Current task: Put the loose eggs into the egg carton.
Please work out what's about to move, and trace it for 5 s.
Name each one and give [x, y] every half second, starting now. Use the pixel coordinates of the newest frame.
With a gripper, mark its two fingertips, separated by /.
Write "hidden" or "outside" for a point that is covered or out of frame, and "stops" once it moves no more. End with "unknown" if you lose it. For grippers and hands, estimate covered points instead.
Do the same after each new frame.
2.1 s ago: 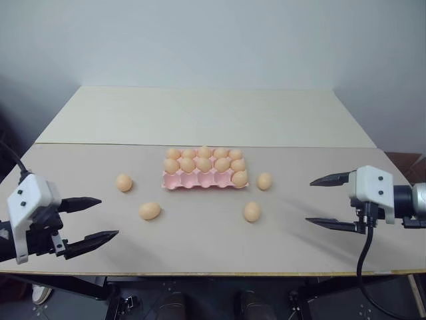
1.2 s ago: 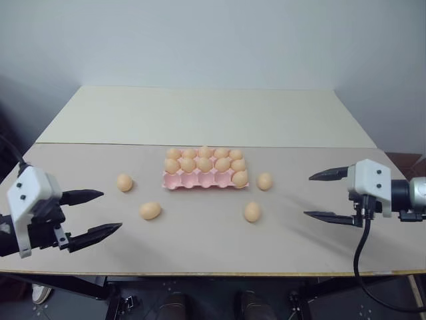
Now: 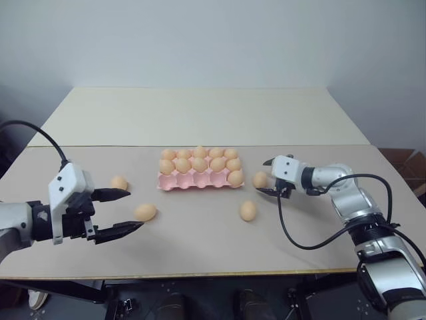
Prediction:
brown egg: [263, 181] [263, 181] [263, 176] [268, 167] [235, 157] [218, 163] [220, 175] stops
left gripper: [131, 193]/[144, 223] [130, 199]/[144, 229] [129, 200]/[143, 229] [130, 199]/[144, 229] [129, 195]/[143, 225] [128, 201]/[142, 231] [129, 199]/[143, 229] [131, 197]/[144, 227] [125, 205]/[138, 235] [121, 203]/[135, 233] [125, 203]/[139, 233]
right gripper: [262, 164]/[256, 189] [257, 169]/[250, 192] [259, 168]/[254, 185] [264, 158]/[259, 176] [232, 148]/[226, 167] [215, 153]/[208, 173] [235, 161]/[227, 189] [256, 173]/[248, 203] [285, 194]/[280, 226] [286, 195]/[281, 227] [275, 192]/[270, 223]

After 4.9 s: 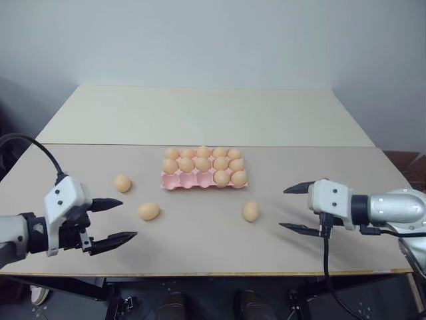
brown egg: [250, 211] [251, 212] [255, 214] [249, 207] [221, 180] [201, 167] [205, 177] stops
left gripper: [123, 203]/[138, 233] [132, 204]/[144, 234] [134, 207]/[146, 236] [133, 208]/[146, 238] [131, 210]/[144, 239] [130, 212]/[142, 240] [125, 212]/[139, 241] [109, 209]/[126, 235] [110, 204]/[129, 227] [125, 200]/[143, 220] [148, 197]/[162, 216]
right gripper: [283, 192]/[278, 223] [251, 195]/[246, 223] [249, 201]/[243, 225] [244, 198]/[239, 217] [217, 171]/[211, 189] [201, 156]/[195, 176] [219, 160]/[212, 189] [256, 186]/[253, 220] [268, 193]/[264, 227] [265, 192]/[259, 224] [258, 192]/[248, 224]

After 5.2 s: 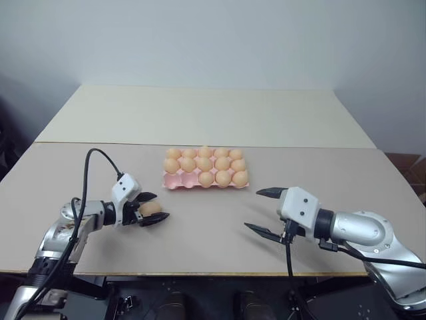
brown egg: [150, 210] [150, 202] [170, 182] [186, 173] [187, 176] stops
brown egg: hidden hidden hidden hidden hidden [122, 183] [122, 183] [122, 183] [124, 182] [137, 178] [156, 172]
left gripper: [157, 195]/[170, 214] [160, 195]/[167, 205] [179, 174]/[186, 185] [194, 165]/[200, 175] [144, 180]/[157, 195] [94, 195]/[114, 215] [79, 190]/[105, 205] [100, 175]/[125, 186] [119, 172]/[142, 179] [134, 170]/[155, 177] [155, 163]/[173, 170]
right gripper: [256, 193]/[244, 223] [256, 192]/[244, 223] [254, 191]/[240, 220] [252, 191]/[238, 219] [252, 193]/[239, 223] [251, 196]/[240, 227] [247, 198]/[238, 229] [246, 199]/[237, 231] [247, 200]/[236, 232] stops

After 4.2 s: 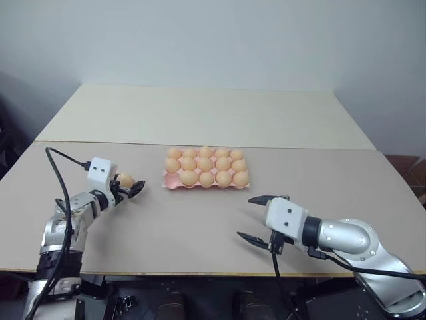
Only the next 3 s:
brown egg: [126, 181] [145, 175] [164, 169] [172, 169] [171, 175] [171, 178] [172, 178]
left gripper: [122, 174]/[145, 181] [143, 167]/[162, 174] [163, 161]/[179, 167] [175, 159]/[188, 167] [167, 165]/[182, 176] [128, 186]/[146, 204] [102, 200]/[119, 223]
right gripper: [248, 201]/[236, 232] [249, 200]/[237, 230] [250, 199]/[237, 229] [250, 199]/[237, 229] [250, 201]/[238, 231] [285, 189]/[273, 221] [323, 178]/[311, 213]

